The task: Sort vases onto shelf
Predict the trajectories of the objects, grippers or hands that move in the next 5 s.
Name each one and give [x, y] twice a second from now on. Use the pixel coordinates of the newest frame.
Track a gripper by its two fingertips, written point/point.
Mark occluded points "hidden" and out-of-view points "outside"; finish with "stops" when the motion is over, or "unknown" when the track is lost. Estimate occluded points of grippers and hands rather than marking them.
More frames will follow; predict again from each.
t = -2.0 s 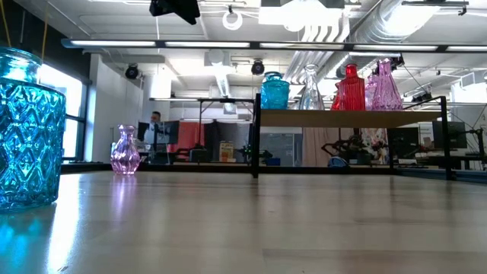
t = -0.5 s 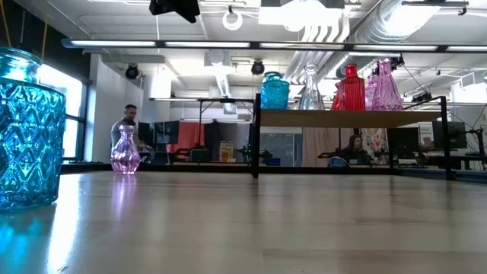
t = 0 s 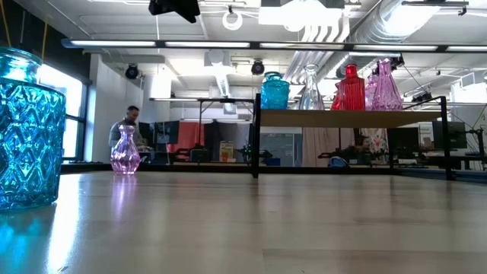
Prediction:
red tapered glass vase: hidden hidden hidden hidden [484, 43] [435, 49] [408, 63] [388, 74] [375, 81] [367, 85] [360, 87]
robot's left gripper: [194, 23]/[197, 17] [194, 23]/[197, 17] [194, 23]/[197, 17] [194, 23]/[197, 17] [195, 22]/[196, 18] [196, 22]/[195, 18] [196, 22]/[195, 18] [195, 28]/[196, 24] [196, 30]/[197, 27] [201, 28]/[202, 25] [202, 31]/[203, 28]
robot's right gripper: outside outside outside outside outside [448, 16]/[448, 16] [414, 34]/[414, 34] [393, 50]/[393, 50] [381, 62]/[381, 62] [369, 66]/[369, 66] [362, 70]/[362, 70]

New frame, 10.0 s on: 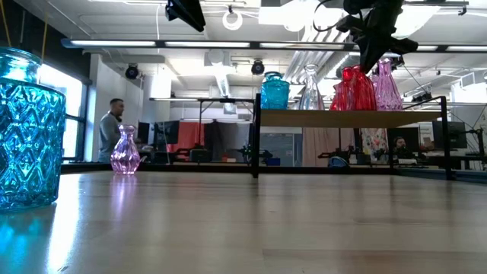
robot's left gripper: [202, 31]/[203, 27] [202, 31]/[203, 27] [202, 31]/[203, 27] [202, 31]/[203, 27] [202, 31]/[203, 27] [202, 31]/[203, 27] [207, 28]/[209, 24] [214, 22]/[216, 17] [214, 3]/outside outside outside
robot's right gripper: [364, 73]/[364, 73] [361, 73]/[365, 75] [357, 71]/[367, 75] [352, 44]/[360, 49] [350, 27]/[357, 34] [347, 15]/[353, 24] [344, 9]/[350, 19] [337, 7]/[343, 16] [332, 7]/[338, 17] [332, 7]/[339, 17] outside

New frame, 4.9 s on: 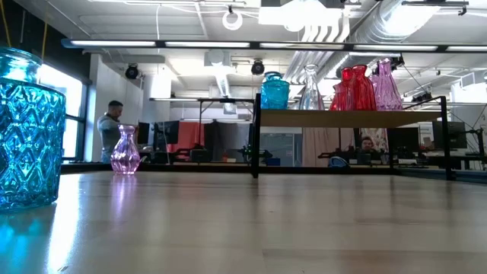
blue diamond-patterned glass vase: [21, 129] [21, 129] [21, 129] [21, 129] [21, 129] [25, 128] [29, 127] [33, 126] [90, 92] [145, 62] [192, 48]
robot's left gripper: outside outside outside [3, 1]/outside outside outside outside [17, 75]/[14, 74] [66, 50]/[63, 49] [135, 14]/[134, 13] [204, 3]/[203, 2]
robot's right gripper: outside/[342, 2] outside outside outside outside outside outside outside outside outside outside

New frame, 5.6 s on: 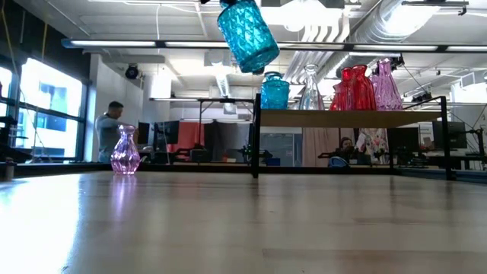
blue diamond-patterned glass vase: [247, 32] [262, 22] [266, 20] [267, 22] [267, 24] [268, 25] [274, 20] [280, 16] [285, 13] [290, 13] [294, 14]
robot's left gripper: [231, 4]/[230, 3] outside outside outside [250, 1]/[250, 0] outside outside outside outside outside outside
robot's right gripper: outside outside/[280, 0] outside/[280, 1] [284, 5]/[286, 26] [274, 18]/[277, 33] [277, 21]/[279, 32] [275, 15]/[276, 30] [275, 14]/[277, 30] [276, 17]/[279, 31] [277, 17]/[282, 32] [280, 19]/[285, 34]

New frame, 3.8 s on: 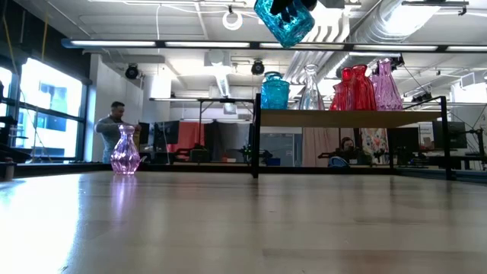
blue diamond-patterned glass vase: [284, 13] [288, 13] [292, 13] [296, 14] [303, 2] [298, 0] hidden hidden hidden hidden hidden
robot's left gripper: outside outside outside [263, 1]/outside [253, 1]/outside [248, 3]/outside [247, 4]/outside [247, 4]/outside [244, 7]/outside stops
robot's right gripper: [276, 16]/[278, 30] [278, 18]/[281, 32] [278, 19]/[283, 33] [285, 19]/[291, 33] [292, 4]/[298, 19] outside/[292, 3] outside outside outside outside outside

